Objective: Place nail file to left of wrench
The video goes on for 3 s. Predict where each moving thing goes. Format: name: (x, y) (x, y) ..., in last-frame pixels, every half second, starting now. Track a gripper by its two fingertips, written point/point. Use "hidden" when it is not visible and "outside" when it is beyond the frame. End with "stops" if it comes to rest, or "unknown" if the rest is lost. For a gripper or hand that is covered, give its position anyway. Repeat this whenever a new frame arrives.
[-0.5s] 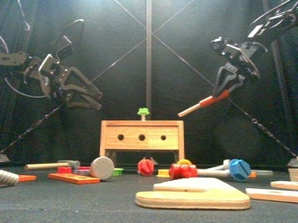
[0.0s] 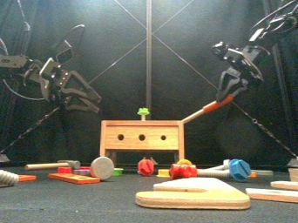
orange-handled wooden file: (209, 108) (214, 123) (219, 138) (222, 152) (222, 161) (228, 170) (228, 171)
left gripper: (101, 99)/(98, 111) (101, 103)/(99, 115) (102, 107)/(99, 118) (102, 111)/(99, 121) (101, 112)/(98, 123) (100, 112)/(96, 123) (99, 111)/(95, 122)
right gripper: (217, 102)/(222, 101) (219, 118)/(224, 118) (221, 134)/(226, 134) (223, 149)/(228, 149) (220, 156)/(229, 156) (215, 155)/(233, 157) (215, 153)/(232, 155)

